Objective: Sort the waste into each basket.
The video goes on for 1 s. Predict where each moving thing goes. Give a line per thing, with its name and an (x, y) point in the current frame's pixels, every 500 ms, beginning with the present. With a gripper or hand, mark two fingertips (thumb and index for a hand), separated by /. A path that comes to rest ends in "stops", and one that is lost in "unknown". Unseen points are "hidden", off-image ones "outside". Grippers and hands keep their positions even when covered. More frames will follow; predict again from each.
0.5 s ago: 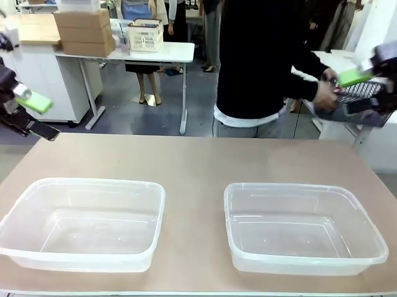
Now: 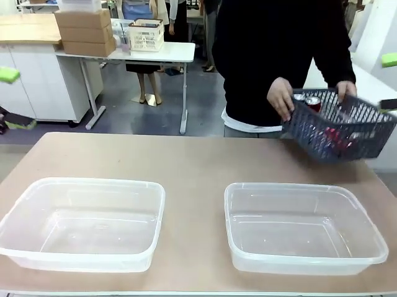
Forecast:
dark gray perforated basket: (339, 125) (332, 155) (332, 155)
red can with silver top: (313, 108) (311, 135) (311, 135)
black and green can: (298, 105) (297, 131) (297, 131)
red can: (334, 139) (321, 171) (321, 171)
clear plastic bottle: (346, 123) (341, 155) (341, 155)
hand on the left: (292, 95)/(293, 110) (292, 116)/(284, 133) (301, 92)/(305, 99)
hand on the right: (340, 101)/(352, 101) (345, 123)/(356, 126) (341, 88)/(356, 94)
robot's left gripper: (16, 82)/(33, 123) (21, 91)/(37, 129) (21, 93)/(35, 130)
robot's right gripper: (376, 107)/(378, 64) (370, 109)/(370, 68) (370, 110)/(369, 69)

